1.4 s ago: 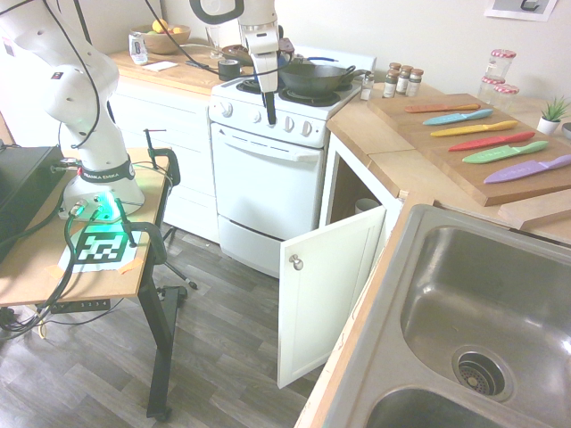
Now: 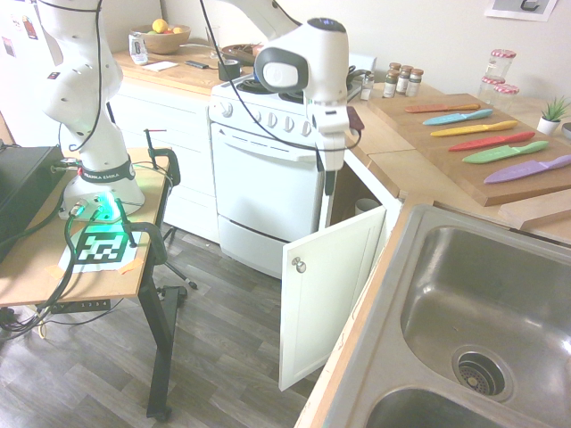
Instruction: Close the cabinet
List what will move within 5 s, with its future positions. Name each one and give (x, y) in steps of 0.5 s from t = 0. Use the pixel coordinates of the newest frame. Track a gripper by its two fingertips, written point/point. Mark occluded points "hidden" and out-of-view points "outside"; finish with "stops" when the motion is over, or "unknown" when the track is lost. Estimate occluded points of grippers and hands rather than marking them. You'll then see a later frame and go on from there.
white cabinet door: (326, 295) (326, 295) (326, 295) (326, 295) (326, 295) (326, 295) (326, 295) (326, 295) (325, 289) (323, 273) (322, 263)
gripper: (327, 188)/(321, 169) (336, 216)/(334, 192) (344, 230)/(348, 204) (340, 262)/(344, 234) (337, 282)/(338, 256) (339, 283)/(339, 257) (337, 281)/(337, 263) (334, 275)/(334, 269) (323, 263)/(323, 263) (311, 235)/(311, 235) (324, 175)/(324, 175)

